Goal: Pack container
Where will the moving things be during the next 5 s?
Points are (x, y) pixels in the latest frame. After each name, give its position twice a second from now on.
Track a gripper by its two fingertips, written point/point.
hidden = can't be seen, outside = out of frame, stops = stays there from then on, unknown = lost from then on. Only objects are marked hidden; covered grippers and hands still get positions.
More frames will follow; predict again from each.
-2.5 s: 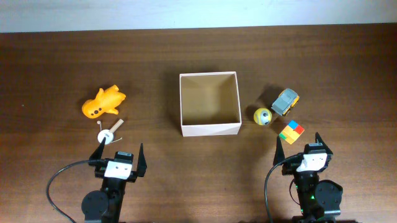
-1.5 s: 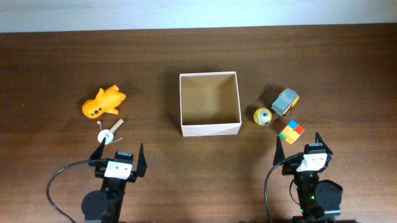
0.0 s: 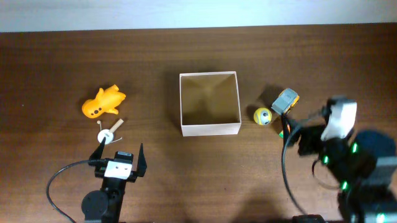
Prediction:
grey and yellow toy truck: (285, 102) (285, 102) (285, 102) (285, 102) (285, 102) (285, 102) (285, 102) hidden hidden (264, 75) (221, 82)
robot's right gripper: (282, 113)/(318, 108) (271, 83)/(301, 84) (271, 87)/(297, 101) (274, 91)/(296, 108) (271, 93)/(292, 107) (271, 96)/(292, 110) (274, 99)/(290, 108) (275, 100)/(290, 106) (278, 88)/(295, 92) (256, 71)/(269, 72) (216, 83)/(226, 79)

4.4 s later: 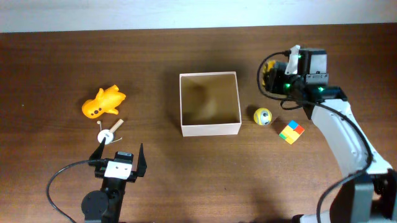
grey and yellow toy truck: (273, 74) (230, 81) (200, 88) (195, 91) (195, 90) (196, 102) (196, 105) (195, 105) (194, 105) (193, 103) (192, 102)
robot's right gripper: (263, 75)/(277, 77) (224, 78)/(234, 75) (192, 98)/(206, 95) (190, 97)/(204, 95) (189, 94)/(203, 92) (187, 93)/(204, 91) (190, 93)/(206, 91) (208, 99)/(213, 99) (208, 101)/(212, 100) (203, 95)/(207, 94) (198, 90)/(202, 90)

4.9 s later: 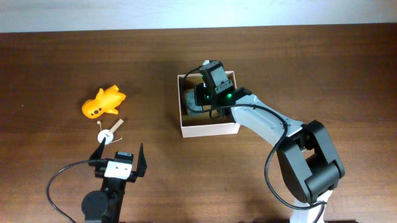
grey and yellow toy truck: (192, 102) (192, 102) (190, 102) (187, 103) (185, 103) (185, 102) (184, 101) (184, 99) (185, 95) (186, 93) (186, 92)
open white cardboard box: (208, 104) (208, 104) (205, 105) (202, 106) (198, 107) (198, 107) (198, 107) (198, 106) (198, 103) stops
robot's right gripper: (199, 90)/(203, 90) (214, 93)/(218, 92) (215, 103)/(218, 103) (204, 107)/(207, 106) (203, 98)/(213, 95) (190, 111)/(194, 108) (190, 119)/(192, 118) (186, 112)/(188, 111) (190, 104)/(193, 103) (194, 107)/(197, 105) (189, 102)/(192, 101)

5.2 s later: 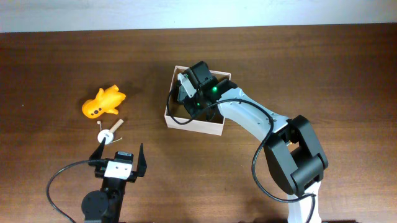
grey and yellow toy truck: (185, 92) (185, 92) (183, 93) (183, 93) (188, 95) (195, 97) (199, 97) stops
open white cardboard box: (198, 100) (198, 102) (198, 102) (198, 102) (204, 102) (213, 102) (217, 102) stops
robot's right gripper: (190, 104)/(192, 102) (196, 106)/(198, 104) (191, 94)/(193, 93) (197, 99)/(200, 97) (212, 100)/(215, 98) (222, 99)/(225, 97) (220, 98)/(223, 96) (215, 82)/(239, 75) (257, 82)/(286, 86) (287, 88)/(319, 100) (285, 118)/(313, 134)

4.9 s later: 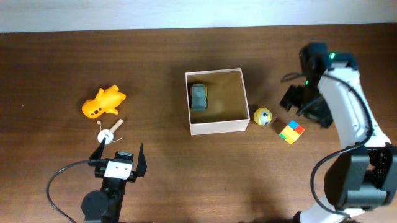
multicoloured puzzle cube: (292, 132) (292, 132) (292, 132) (292, 132) (292, 132) (292, 132) (289, 131) (286, 129) (286, 111) (249, 97) (228, 95)
robot's right gripper: (288, 112)/(317, 127) (277, 123)/(301, 140) (280, 122)/(302, 138) (283, 120)/(307, 136) (284, 119)/(305, 133) (284, 122)/(301, 133) (285, 124)/(297, 131) (281, 123)/(293, 130) (280, 104)/(294, 108) (242, 86)/(254, 85) (218, 89)/(230, 84)

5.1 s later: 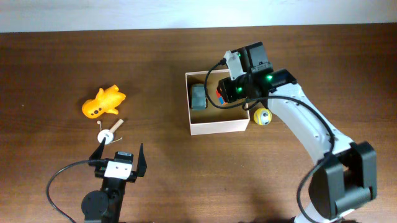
robot's right gripper: (219, 90)/(231, 85) (218, 90)/(230, 85) (215, 89)/(231, 82) (211, 105)/(220, 101) (204, 109)/(213, 105) (203, 110)/(211, 106) (207, 111)/(214, 106) (208, 100)/(214, 96) (211, 99)/(217, 94) (212, 97)/(218, 92) (213, 91)/(220, 86)

